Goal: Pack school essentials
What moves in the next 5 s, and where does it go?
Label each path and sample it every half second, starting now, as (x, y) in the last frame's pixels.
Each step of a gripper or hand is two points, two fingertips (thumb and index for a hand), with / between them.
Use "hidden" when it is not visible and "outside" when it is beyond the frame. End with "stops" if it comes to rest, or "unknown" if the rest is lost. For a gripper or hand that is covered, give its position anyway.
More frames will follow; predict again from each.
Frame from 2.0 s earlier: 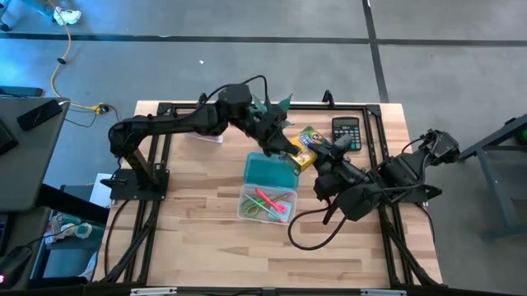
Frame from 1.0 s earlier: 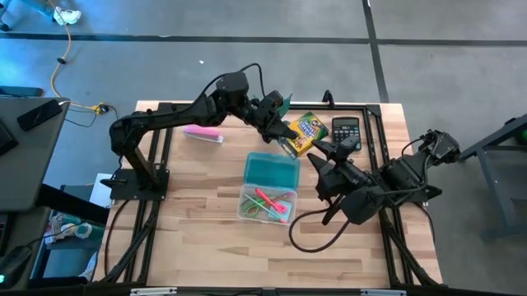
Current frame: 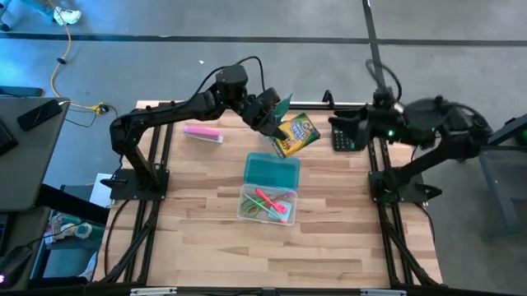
yellow crayon box: (295, 136) (294, 143) (294, 150) (294, 155) (297, 157) (299, 159) (327, 160) (333, 160) (303, 172) (273, 184) (268, 194)
robot's left gripper: (287, 139)/(286, 139) (283, 156)/(282, 156) (283, 157)/(282, 157) (284, 157)/(282, 157) (285, 158)/(282, 159) (286, 147)/(280, 149) (282, 132)/(278, 134) (271, 109)/(268, 111) (249, 97)/(247, 102) (244, 110)/(242, 116) (245, 115)/(244, 120)
robot's right gripper: (328, 120)/(333, 114) (308, 134)/(313, 133) (295, 148)/(299, 147) (295, 149)/(297, 149) (296, 150)/(297, 149) (300, 153)/(302, 152) (326, 157)/(329, 156) (332, 158)/(335, 156) (300, 177)/(302, 176) (276, 181)/(278, 182) (267, 197)/(269, 197)

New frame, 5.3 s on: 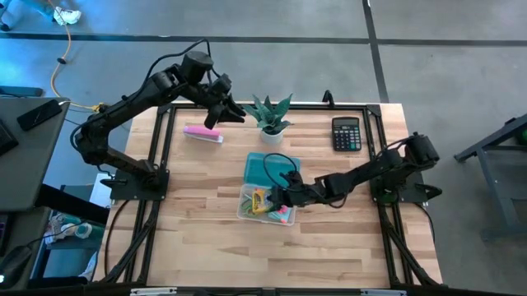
yellow crayon box: (265, 201) (267, 204) (271, 207) stops
robot's left gripper: (245, 115)/(244, 120) (245, 115)/(244, 120) (245, 116)/(244, 120) (245, 116)/(244, 121) (244, 117)/(243, 122) (244, 117)/(243, 122) (244, 117)/(243, 122) (244, 121)/(243, 125) (243, 150)/(243, 155) (233, 173)/(236, 179) (222, 197)/(226, 202)
robot's right gripper: (267, 199)/(270, 199) (269, 202)/(275, 203) (275, 204)/(282, 205) (284, 200)/(292, 201) (284, 206)/(292, 207) (280, 209)/(288, 210) (281, 211)/(289, 211) (283, 207)/(291, 208) (297, 181)/(305, 180) (319, 154)/(326, 151) (315, 150)/(321, 147)

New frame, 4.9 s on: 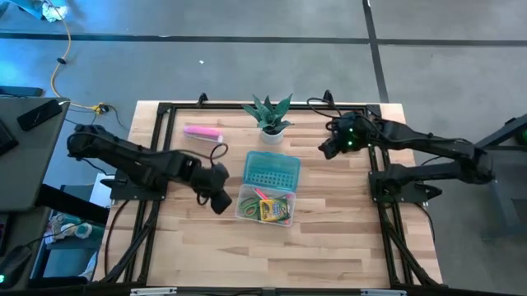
yellow crayon box: (273, 210) (273, 210) (273, 210) (273, 210) (275, 211) (276, 213) (277, 215) (276, 217) (276, 219) stops
clear pencil case with teal lid: (268, 188) (268, 188) (268, 188) (269, 188) (270, 189) (271, 191) (272, 192) (271, 195) (271, 197) stops
human hand: outside outside outside outside (61, 261)/(64, 244) (70, 253)/(72, 237) (82, 242)/(81, 229) (76, 244)/(76, 234) (71, 246)/(72, 238) outside outside
robot's left gripper: (223, 193)/(227, 199) (217, 204)/(222, 208) (218, 207)/(224, 210) (223, 212)/(229, 216) (230, 213)/(236, 217) (231, 213)/(236, 217) (232, 213)/(237, 217) (232, 213)/(237, 216) (234, 209)/(239, 212) stops
robot's right gripper: (319, 148)/(325, 145) (306, 152)/(312, 151) (298, 154)/(304, 154) (293, 156)/(299, 158) (289, 158)/(294, 160) (290, 159)/(294, 161) (287, 160)/(290, 161) (286, 159)/(288, 161) (285, 162)/(286, 164) stops

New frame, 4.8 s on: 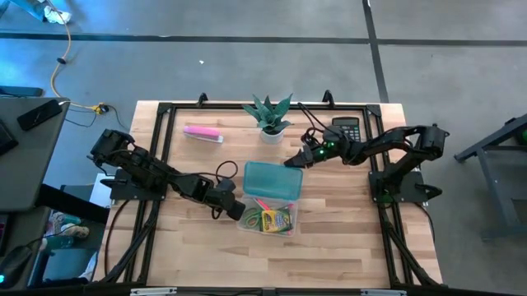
human hand: outside outside (60, 269)/(66, 252) outside outside outside (74, 265)/(78, 256) (89, 250)/(91, 240) (104, 234)/(105, 225) (103, 233)/(104, 225) (101, 232)/(101, 224)
robot's left gripper: (234, 207)/(240, 210) (235, 205)/(240, 208) (236, 201)/(242, 204) (233, 192)/(238, 196) (228, 173)/(230, 175) (243, 168)/(243, 168) (242, 173)/(242, 173) (244, 177)/(244, 177) (246, 168)/(246, 168) (248, 169)/(248, 169) (250, 170)/(250, 170)
robot's right gripper: (284, 164)/(285, 166) (284, 167)/(284, 169) (284, 167)/(284, 169) (284, 167)/(284, 169) (284, 168)/(284, 169) (284, 168)/(284, 170) (287, 163)/(287, 164) (297, 168)/(300, 169) (304, 205)/(308, 205) (302, 228)/(306, 227) (287, 250)/(292, 248)

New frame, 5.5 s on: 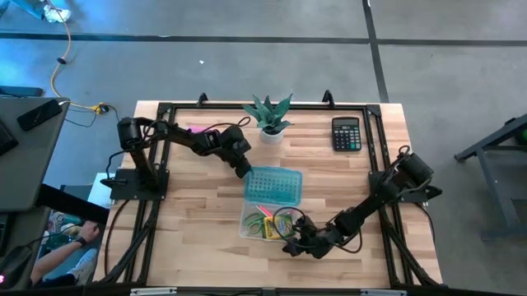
clear pencil case with teal lid: (272, 204) (272, 203) (273, 201) (272, 205) (270, 213) (268, 216) stops
robot's left gripper: (253, 172)/(253, 172) (254, 174)/(254, 174) (256, 179)/(256, 179) (257, 178)/(257, 178) (256, 192)/(256, 192) (254, 198)/(254, 198) (254, 198)/(254, 198) (254, 196)/(254, 196) (249, 205)/(249, 205) (249, 215)/(249, 215) (248, 218)/(248, 218)
robot's right gripper: (282, 249)/(289, 248) (282, 246)/(289, 245) (281, 243)/(288, 244) (280, 240)/(287, 242) (280, 237)/(286, 239) (279, 247)/(284, 248) (288, 263)/(294, 264) (281, 225)/(286, 223) (283, 209)/(283, 208) (287, 207)/(287, 207) (285, 217)/(285, 217)

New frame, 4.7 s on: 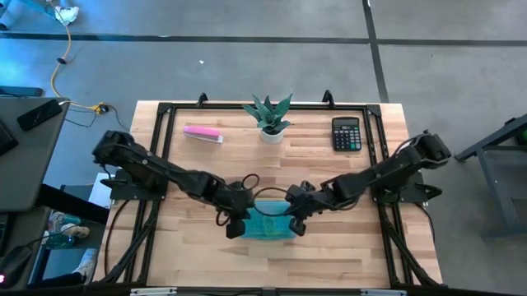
robot's left gripper: (250, 217)/(250, 217) (249, 219)/(249, 219) (247, 218)/(247, 218) (245, 215)/(245, 215) (241, 188)/(241, 188) (222, 163)/(222, 163) (209, 160)/(209, 160) (205, 160)/(205, 160) (209, 163)/(209, 163) stops
robot's right gripper: (286, 212)/(286, 212) (287, 217)/(287, 217) (288, 220)/(288, 220) (287, 215)/(287, 215) (285, 187)/(285, 187) (296, 150)/(296, 150) (310, 127)/(310, 127) (347, 107)/(347, 107) (364, 118)/(364, 118) (350, 137)/(350, 137) (338, 148)/(338, 148)

